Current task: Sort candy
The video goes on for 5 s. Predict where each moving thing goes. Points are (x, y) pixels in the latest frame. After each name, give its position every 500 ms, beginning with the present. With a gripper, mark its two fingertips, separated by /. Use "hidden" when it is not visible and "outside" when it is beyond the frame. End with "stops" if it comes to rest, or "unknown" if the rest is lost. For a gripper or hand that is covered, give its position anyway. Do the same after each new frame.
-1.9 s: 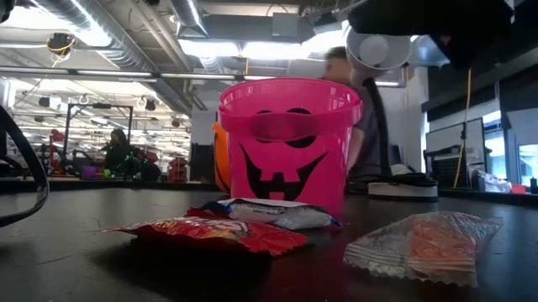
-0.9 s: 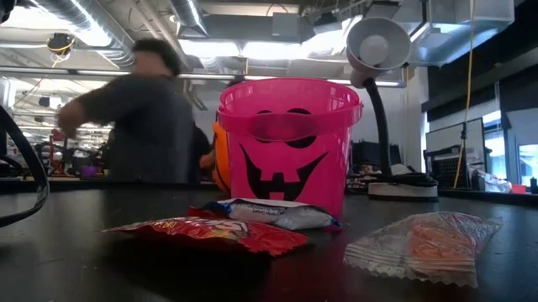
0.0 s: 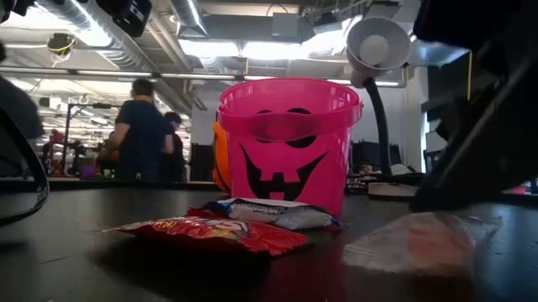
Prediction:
orange candy in clear wrapper: (423, 244) (408, 222) (363, 88) (286, 61) hidden hidden hidden hidden hidden hidden hidden
white and blue candy bar: (273, 215) (273, 215) (273, 215) (273, 215) (273, 215) (273, 215) (273, 215) (273, 215) (271, 215) (267, 215) (259, 215)
right gripper: (414, 206)/(418, 193) (428, 234)/(425, 224) (383, 100)/(385, 102) (298, 63)/(302, 64) (281, 48)/(274, 37) (282, 37)/(266, 18) (282, 196)/(277, 185) (282, 197)/(275, 185) (280, 205)/(276, 194) (278, 217)/(279, 208) (275, 226)/(278, 219)

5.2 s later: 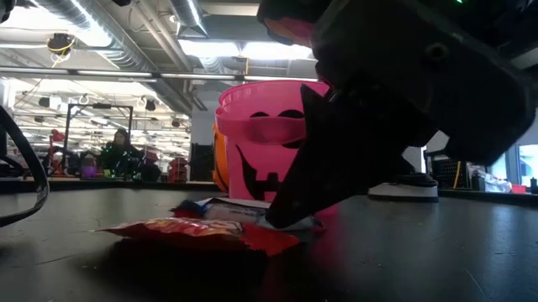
white and blue candy bar: (250, 215) (241, 211) (210, 37) hidden hidden hidden hidden hidden hidden hidden hidden
red Skittles packet: (203, 234) (190, 237) (155, 246) stops
right gripper: (272, 225)/(271, 216) (271, 221)/(267, 212) (240, 39)/(245, 39) outside outside outside outside outside outside outside outside

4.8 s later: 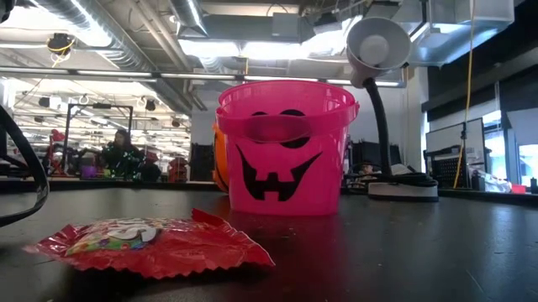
red Skittles packet: (155, 246) (155, 246) (155, 246) (157, 243) (172, 230) (182, 179) (156, 10) (189, 28) (221, 45) hidden hidden
right gripper: outside outside (193, 18)/(209, 43) (180, 108)/(206, 133) (167, 253)/(178, 237) (193, 202)/(196, 193) (177, 12)/(183, 15) (203, 27)/(209, 29) (229, 43)/(234, 44) (258, 82)/(264, 82) outside

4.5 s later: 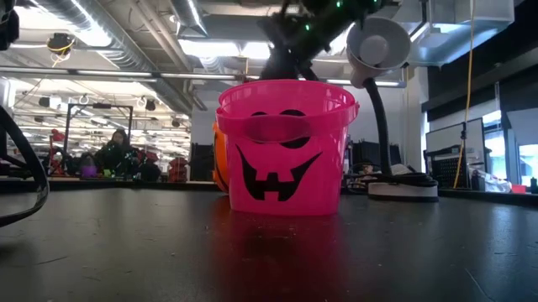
right gripper: (261, 87)/(266, 87) outside outside outside outside outside outside outside (449, 14)/(452, 18) (445, 20)/(448, 23) (443, 23)/(446, 26)

